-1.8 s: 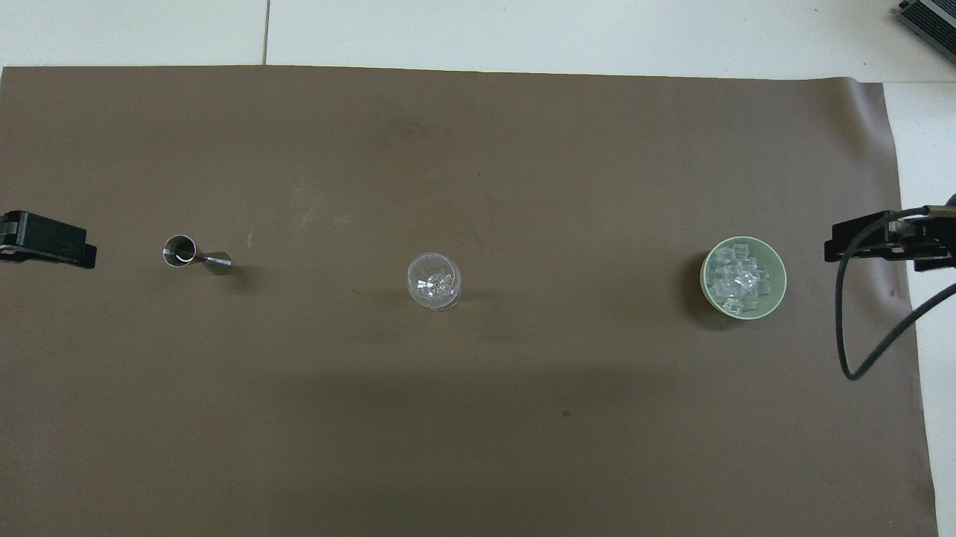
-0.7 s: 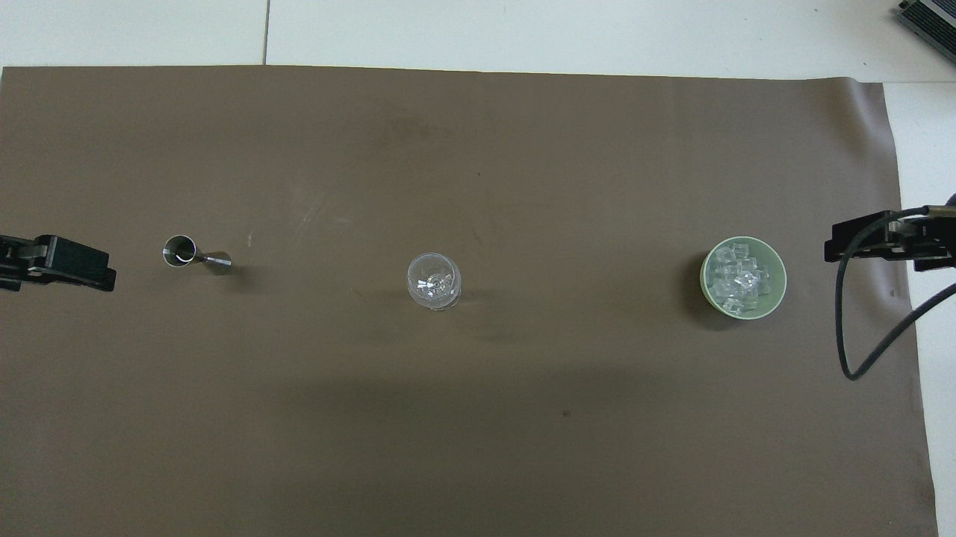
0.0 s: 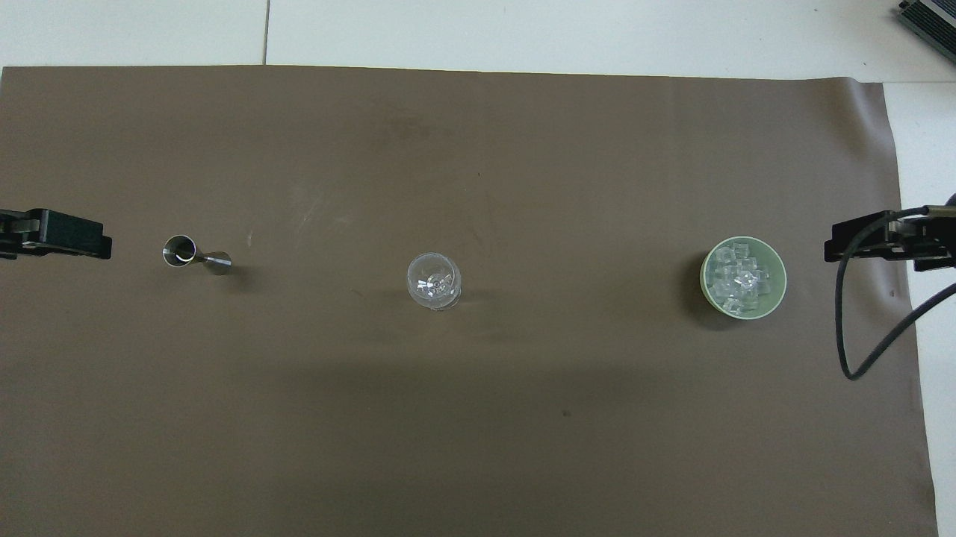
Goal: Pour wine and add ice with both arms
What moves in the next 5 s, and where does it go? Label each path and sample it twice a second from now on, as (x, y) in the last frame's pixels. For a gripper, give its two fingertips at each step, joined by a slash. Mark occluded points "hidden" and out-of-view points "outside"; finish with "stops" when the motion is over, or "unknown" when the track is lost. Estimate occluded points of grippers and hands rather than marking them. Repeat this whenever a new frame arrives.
robot's left gripper: (101, 247)/(13, 248) (86, 241)/outside (81, 232)/outside (78, 225)/outside (74, 215)/outside (75, 203)/outside (78, 199)/outside (95, 192)/(19, 202) (83, 173)/(7, 184) (102, 173)/(32, 185) (102, 165)/(36, 180)

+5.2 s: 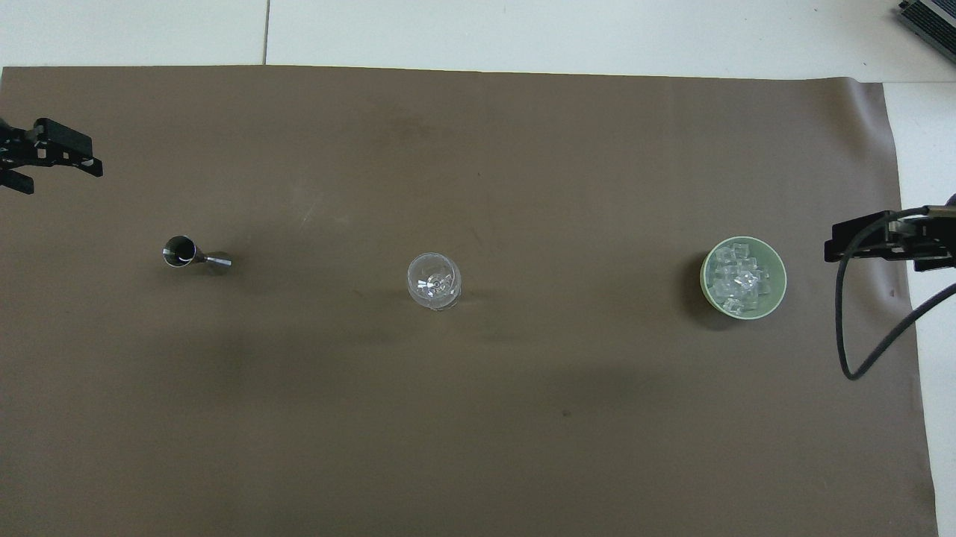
robot's left gripper: (95, 169)/(31, 186) (82, 174)/(28, 202) (86, 184)/(47, 227) (110, 200)/(81, 252) (121, 219)/(104, 275) (109, 227)/(103, 285) (110, 230)/(107, 288) (113, 235)/(111, 292) (119, 237)/(121, 293) (120, 229)/(128, 285) (117, 218)/(131, 274)

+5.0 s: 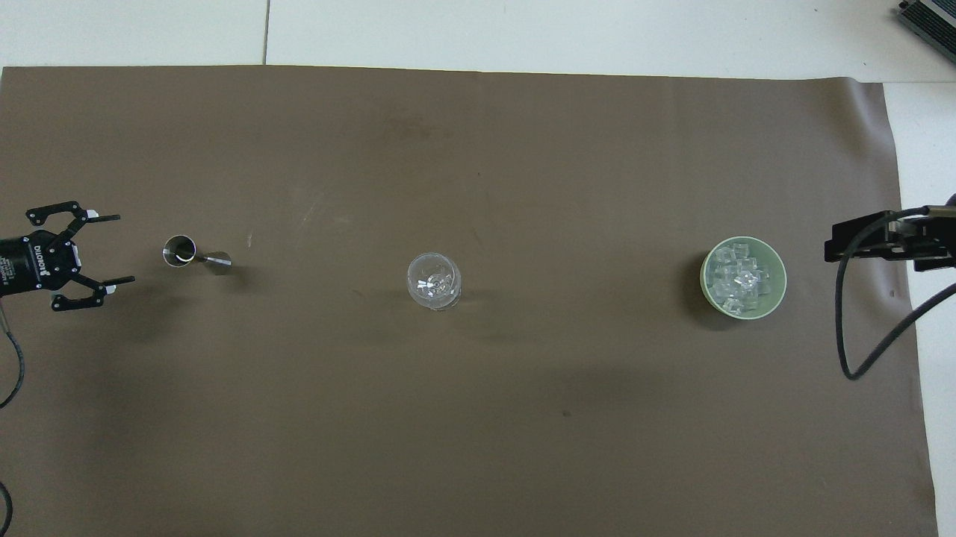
robot's left gripper: (117, 218)/(131, 274) (123, 217)/(144, 270) (129, 223)/(156, 272) (148, 233)/(173, 281) (156, 236)/(186, 281) (169, 240)/(204, 280) (177, 248)/(213, 285) (181, 241)/(219, 275) (183, 242)/(217, 271) (194, 246)/(203, 253) (191, 244)/(201, 251)

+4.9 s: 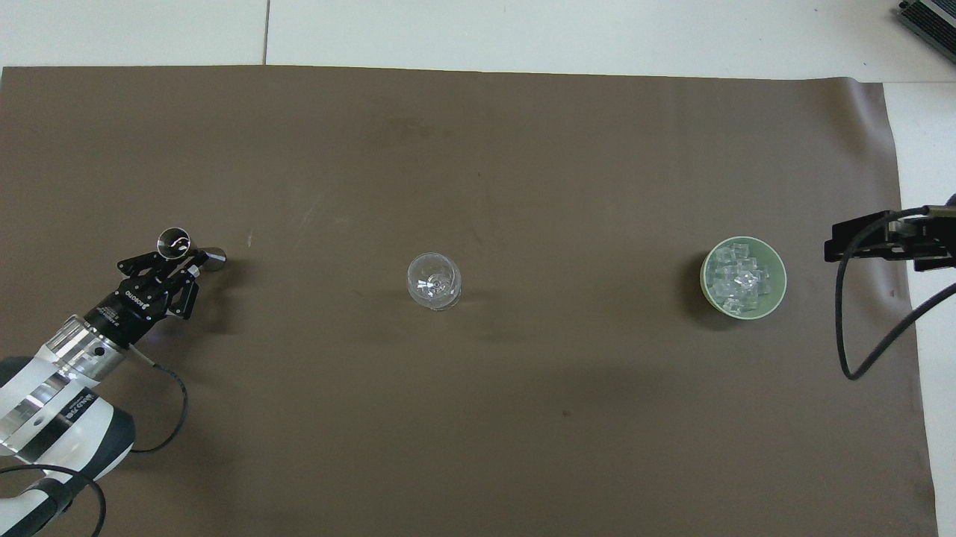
steel jigger: (190, 251) (185, 242) (213, 225) (242, 216) (280, 225) (324, 235) (356, 246) (385, 255) (401, 259) (398, 252) (396, 248)
robot's left gripper: (193, 245)/(202, 252) (188, 236)/(197, 244) (224, 216)/(234, 225) (246, 210)/(255, 219) (284, 217)/(293, 229) (327, 229)/(334, 242) (355, 237)/(361, 251) (378, 246)/(382, 260) (393, 243)/(397, 257) (390, 235)/(393, 248) (388, 232)/(390, 245)

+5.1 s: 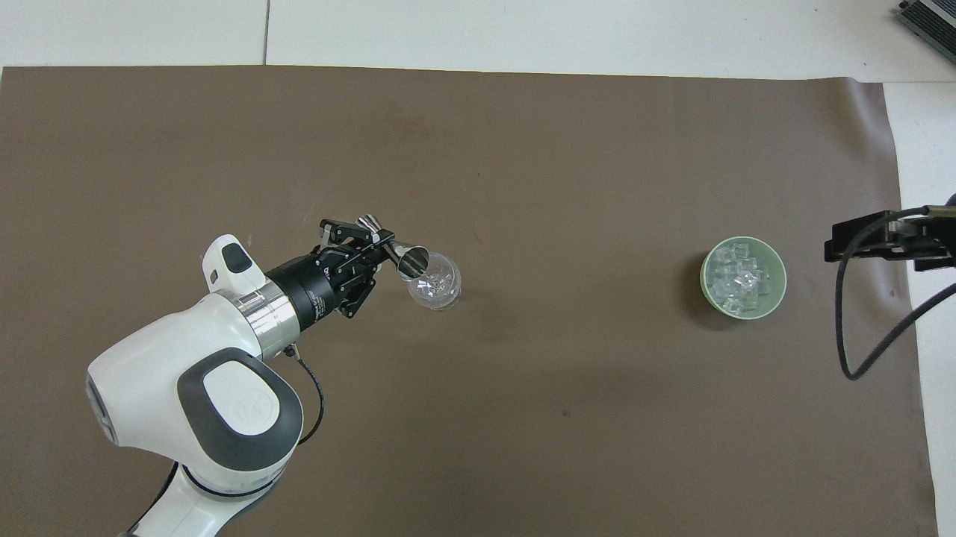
steel jigger: (396, 248) (391, 228) (385, 222) (389, 224) (392, 225) (395, 226) (401, 229) (406, 231) (405, 228) (405, 229) (394, 228)
robot's left gripper: (389, 231)/(390, 244) (387, 212)/(387, 224) (383, 207)/(382, 218) (388, 208)/(385, 218) (392, 209)/(387, 218) (396, 212)/(389, 219) (403, 216)/(396, 222) (409, 218)/(401, 224) (405, 214)/(399, 222) (400, 212)/(398, 223) (391, 212)/(392, 225)

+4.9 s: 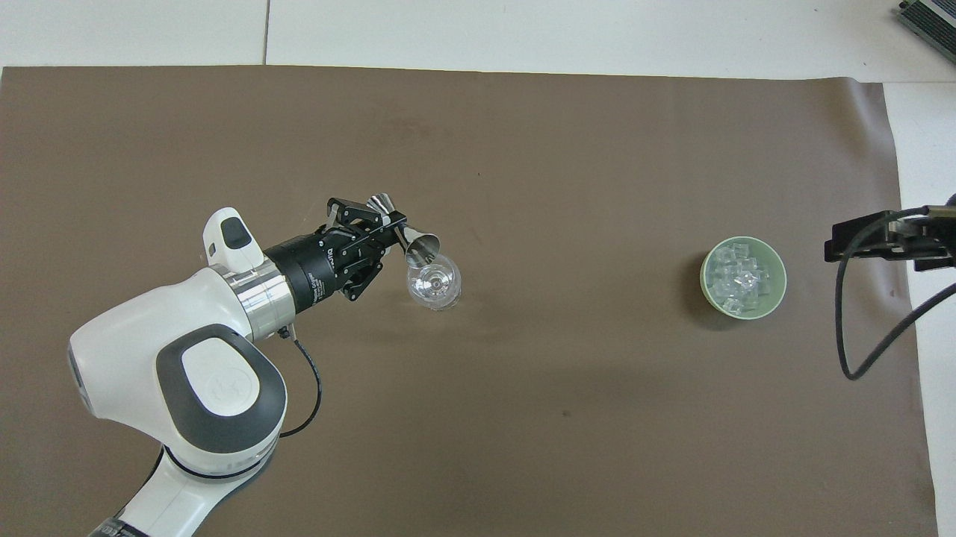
steel jigger: (405, 230) (359, 224) (285, 224) (238, 231) (200, 236) (180, 239) (184, 244) (188, 252) (195, 263) (199, 272) (199, 276)
robot's left gripper: (400, 214)/(400, 227) (355, 206)/(359, 221) (292, 212)/(297, 227) (246, 223)/(251, 238) (209, 233)/(214, 246) (187, 235)/(191, 246) (193, 241)/(196, 251) (199, 246)/(202, 256) (202, 259)/(206, 269) (206, 260)/(212, 280) (185, 248)/(200, 296)
robot's right gripper: (919, 260)/(833, 251) (919, 260)/(833, 251) (919, 260)/(833, 251) (919, 260)/(833, 251) (919, 260)/(833, 251) (919, 260)/(834, 251) (879, 272)/(802, 266) (854, 269)/(782, 273) (834, 263)/(770, 272) (798, 259)/(741, 270) (769, 269)/(732, 280)

